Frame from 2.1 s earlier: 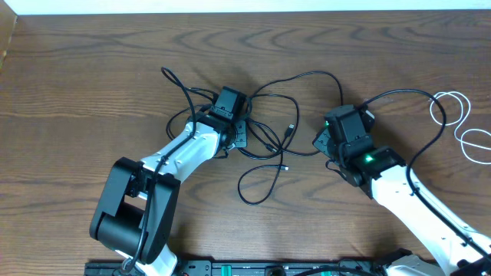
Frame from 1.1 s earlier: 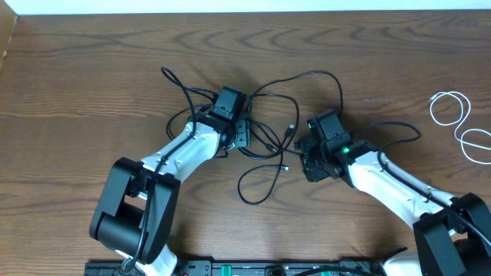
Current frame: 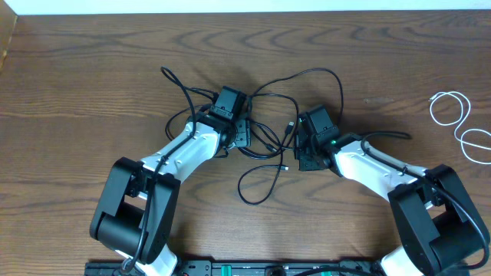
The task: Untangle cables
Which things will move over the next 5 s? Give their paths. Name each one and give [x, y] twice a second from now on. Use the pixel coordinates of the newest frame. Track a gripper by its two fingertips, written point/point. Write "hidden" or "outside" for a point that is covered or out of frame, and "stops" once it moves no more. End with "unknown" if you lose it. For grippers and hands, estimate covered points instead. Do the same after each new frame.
shorter black cable: [238, 127] [247, 131] [254, 133] [257, 135] [258, 137] stops
longer black cable: [285, 132] [290, 131] [296, 132] [300, 134] stops
robot's left gripper: [221, 136]/[244, 135] [220, 137]/[244, 136] [220, 138]/[248, 137] [242, 153]/[268, 156] [246, 160]/[264, 155] [235, 142]/[249, 137] [267, 156]/[277, 152] [269, 158]/[278, 151] stops
robot's right gripper: [297, 151]/[297, 151] [305, 150]/[305, 150] [327, 140]/[327, 140] [332, 134]/[332, 134] [325, 135]/[325, 135] [331, 132]/[331, 132] stops

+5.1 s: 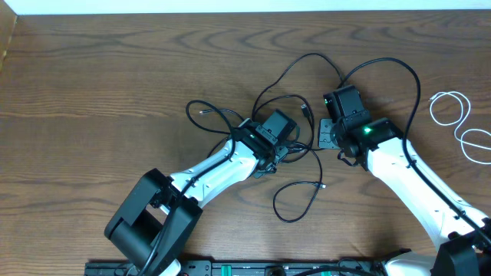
shorter black cable: [260, 138] [260, 138] [260, 138] [256, 137] [241, 137] [230, 141] [224, 148] [221, 153] stops
longer black cable: [302, 134] [302, 134] [302, 134] [302, 135] [299, 137] [297, 139] [296, 141] stops
robot's left gripper: [266, 161]/[275, 154] [270, 162]/[277, 157] [272, 162]/[277, 157] [259, 157]/[260, 157] [214, 156]/[215, 155] [180, 164]/[181, 163] [164, 184]/[180, 174] [164, 166]/[191, 153] [208, 156]/[221, 152] [239, 160]/[256, 156] [251, 164]/[269, 162]

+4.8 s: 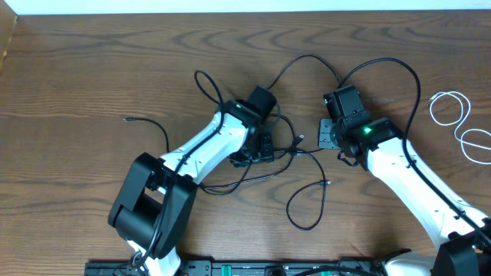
longer black cable: [295, 142] [290, 139] [285, 137] [273, 141] [267, 144] [266, 145] stops
robot's left gripper: [250, 163]/[269, 160] [252, 165]/[253, 165] [232, 139]/[233, 139] [200, 121]/[201, 121] [180, 131]/[182, 130] [192, 154]/[215, 145] [206, 141]/[232, 137] [202, 124]/[230, 120] [194, 125]/[222, 120] stops
robot's right gripper: [333, 132]/[333, 132] [333, 132]/[333, 132] [330, 132]/[330, 132] [325, 132]/[325, 132] [330, 129]/[336, 130] [327, 129]/[339, 130] [303, 126]/[321, 125] [279, 128]/[295, 130] [269, 152]/[279, 154] [275, 125]/[293, 125] [283, 102]/[310, 97]

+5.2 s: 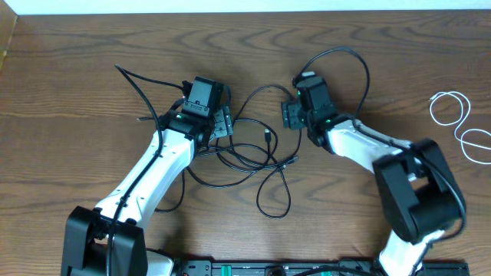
shorter black cable: [213, 156] [214, 155] [216, 150] [232, 145] [249, 144] [251, 144] [252, 144] [251, 143] [250, 140] [254, 131] [275, 137]
longer black cable: [268, 149] [271, 144] [280, 131] [302, 117] [319, 124] [324, 128] [325, 129] [328, 131] [332, 133] [336, 117] [348, 105]
robot's left gripper: [193, 124]/[223, 120] [194, 123]/[224, 119] [221, 123]/[253, 126] [233, 125]/[252, 128] [261, 136]/[276, 148] [277, 141]/[292, 157] [278, 143]/[292, 159] [288, 156]/[289, 157] [277, 144]/[278, 145] [230, 123]/[236, 125] [218, 120]/[240, 125]
robot's right gripper: [285, 108]/[309, 103] [300, 111]/[300, 111] [309, 75]/[309, 75] [347, 61]/[347, 61] [359, 78]/[359, 78] [365, 83]/[365, 83] [360, 85]/[360, 85] [360, 85]/[360, 85] [383, 98]/[383, 98] [387, 62]/[387, 62] [426, 39]/[426, 39]

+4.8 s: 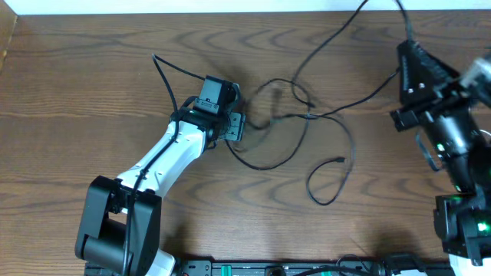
shorter black cable: [261, 128] [296, 150] [309, 155] stops
longer black cable: [339, 97] [360, 118] [363, 121] [369, 147] [372, 176] [372, 175] [372, 172] [372, 172] [373, 172] [379, 170] [379, 166]
robot's left gripper: [218, 120]/[240, 125] [218, 121]/[243, 126] [258, 136]/[274, 154] [260, 134]/[276, 153] [260, 134]/[276, 152] [240, 124]/[264, 136] [236, 123]/[261, 134] stops
robot's right gripper: [407, 44]/[407, 44] [420, 39]/[420, 39] [419, 29]/[419, 29] [447, 72]/[447, 72] [418, 127]/[443, 136] [341, 132]/[359, 143] [303, 149]/[315, 158] [307, 155]/[319, 168] [317, 156]/[324, 168] [324, 165]/[324, 165] [330, 127]/[330, 127]

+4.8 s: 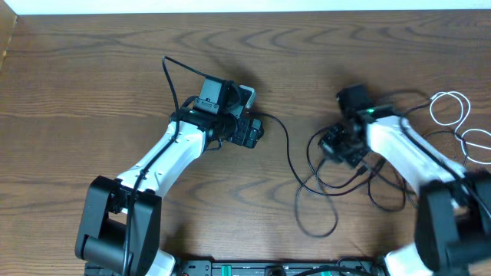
shorter black cable: [311, 155] [310, 154] [310, 153] [310, 152] [264, 155] [219, 145] [203, 132] [207, 138] stops
longer black cable: [383, 169] [373, 162] [363, 154] [354, 147] [350, 147] [341, 141] [334, 119] [344, 112] [351, 137] [341, 153] [335, 162]
robot's left gripper: [236, 122]/[262, 133] [237, 125]/[264, 133] [261, 149]/[289, 149] [298, 160]/[305, 160] [249, 166]/[250, 166] [175, 123]/[176, 123] [172, 119]/[174, 118] [177, 132]/[178, 132] [177, 125]/[178, 124] stops
robot's right gripper: [326, 155]/[326, 155] [348, 116]/[348, 116] [357, 119]/[357, 119] [357, 119]/[357, 119] [357, 123]/[357, 123] [356, 123]/[356, 123] [326, 74]/[326, 74] [419, 8]/[419, 8] [379, 99]/[379, 99] [332, 138]/[334, 138] [311, 147]/[338, 144]

